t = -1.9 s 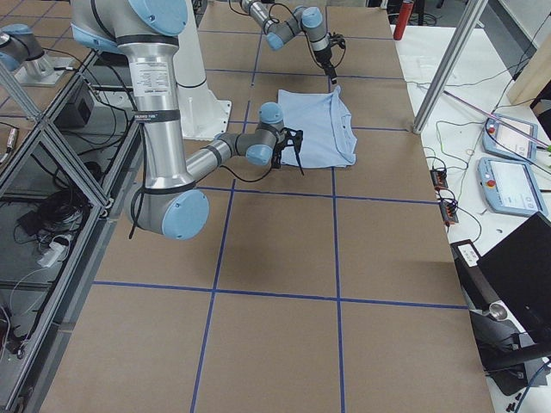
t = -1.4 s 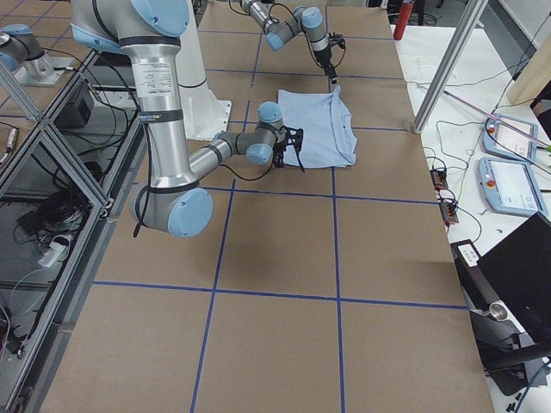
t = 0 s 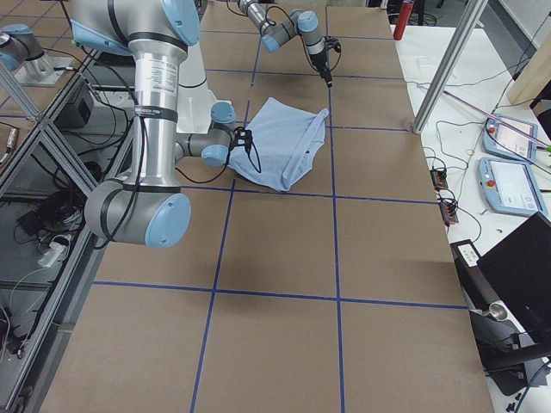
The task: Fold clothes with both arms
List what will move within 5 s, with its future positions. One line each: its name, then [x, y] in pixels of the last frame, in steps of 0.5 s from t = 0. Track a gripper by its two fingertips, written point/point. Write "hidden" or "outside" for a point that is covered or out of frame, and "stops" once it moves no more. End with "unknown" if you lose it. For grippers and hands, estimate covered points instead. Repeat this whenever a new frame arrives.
light blue shirt: [279, 145] [272, 147] [265, 149] [259, 151] [259, 151] [260, 151] [260, 151] [261, 150] [271, 143] [300, 132] [310, 129]
robot's left gripper: [323, 79]/[329, 88] [319, 80]/[325, 89] [297, 79]/[303, 87] [263, 96]/[272, 103] [257, 101]/[265, 107] [259, 104]/[264, 108] [261, 106]/[262, 106] [274, 101]/[275, 101] [307, 97]/[307, 97] [338, 97]/[338, 97] [358, 104]/[358, 105]
robot's right gripper: [224, 160]/[224, 161] [201, 154]/[201, 164] [230, 134]/[231, 153] [258, 122]/[258, 142] [263, 124]/[263, 143] [265, 122]/[265, 142] [266, 123]/[266, 142] [267, 122]/[266, 142] [269, 122]/[268, 142] [275, 124]/[274, 144] [277, 124]/[276, 143]

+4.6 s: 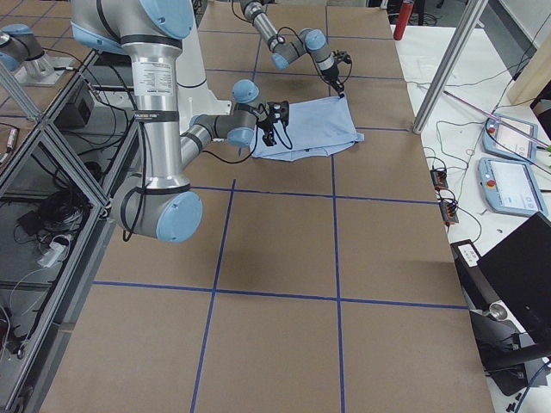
robot's left gripper: [345, 99]/[345, 99] [360, 105]/[361, 105] [367, 97]/[370, 101] [358, 85]/[363, 92] [346, 71]/[351, 77] [343, 70]/[348, 76] stops
robot's right gripper: [276, 124]/[275, 143] [277, 124]/[276, 144] [278, 124]/[277, 144] [282, 122]/[282, 140] [281, 123]/[285, 138] [270, 124]/[281, 134] [269, 129]/[277, 135] [269, 134]/[276, 138] [271, 136]/[275, 138] stops

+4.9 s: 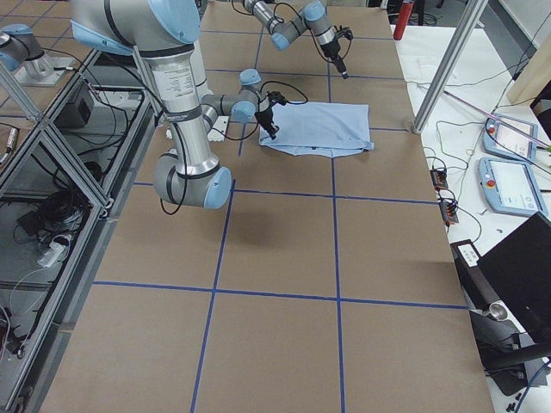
robot's left gripper: [341, 73]/[346, 79] [341, 73]/[346, 80] [338, 76]/[343, 83] [338, 77]/[342, 83] [316, 87]/[323, 91] [280, 95]/[289, 100] [261, 100]/[270, 107] [257, 104]/[265, 111] [258, 107]/[264, 112] [262, 109]/[264, 111] [262, 109]/[263, 109]
robot's right gripper: [273, 138]/[274, 139] [275, 144]/[275, 144] [266, 156]/[266, 156] [271, 146]/[272, 152] [281, 125]/[283, 142] [284, 117]/[284, 135] stops

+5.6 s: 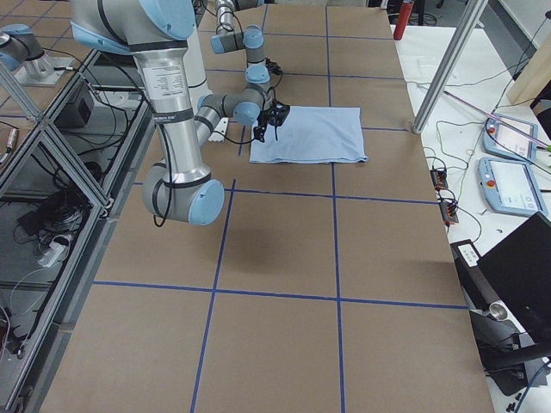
light blue shirt: [308, 135] [308, 135] [308, 135] [308, 135] [308, 135] [308, 135] [309, 134] [305, 132] [299, 129] [293, 126] [293, 127]
robot's left gripper: [262, 108]/[262, 109] [262, 108]/[262, 109] [262, 109]/[262, 109] [262, 109]/[262, 109] [262, 109]/[263, 109] [262, 109]/[263, 109] [262, 108]/[263, 109] [263, 108]/[264, 108] [262, 102]/[262, 102] [249, 95]/[249, 95] [246, 93]/[246, 93]
robot's right gripper: [272, 126]/[263, 141] [263, 137]/[253, 150] [261, 144]/[250, 158] [259, 145]/[248, 158] [258, 145]/[248, 158] [257, 147]/[249, 157] [256, 147]/[253, 151] [258, 145]/[257, 145] [257, 139]/[257, 139] [243, 123]/[243, 124] [242, 121]/[242, 121]

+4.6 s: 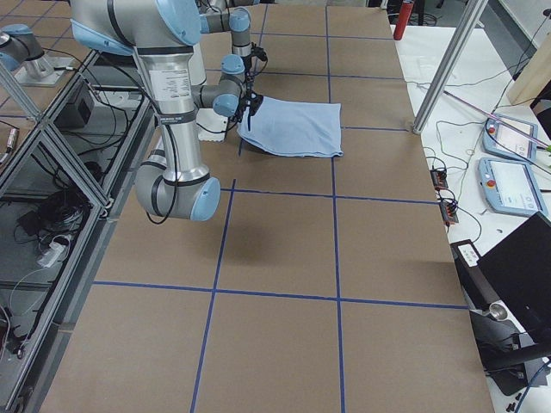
light blue shirt: [291, 126] [293, 127] [297, 128] [302, 129] [308, 129] [313, 129] [317, 129] stops
robot's left gripper: [246, 94]/[246, 95] [249, 92]/[249, 93] [272, 88]/[273, 88] [296, 93]/[296, 93] [307, 94]/[308, 94] [331, 95]/[332, 96] [340, 88]/[347, 93] [343, 76]/[351, 81] [350, 44]/[352, 51] [348, 4]/[345, 14] outside
robot's right gripper: [240, 121]/[240, 122] [247, 121]/[246, 122] [277, 119]/[277, 120] [303, 123]/[303, 124] [314, 125]/[314, 126] [336, 133]/[335, 135] [356, 133]/[350, 144] [358, 133]/[352, 150] [365, 165]/[365, 184] [371, 210]/[378, 234] [345, 252]/[353, 281]

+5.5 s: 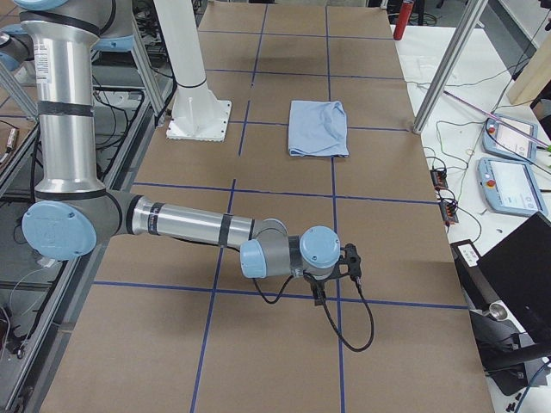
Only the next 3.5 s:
robot's right gripper: [313, 264]/[318, 295] [312, 261]/[312, 292] [310, 255]/[308, 285] [304, 255]/[302, 285] [301, 258]/[299, 288] [301, 258]/[299, 288] [303, 256]/[301, 286] [304, 255]/[302, 285]

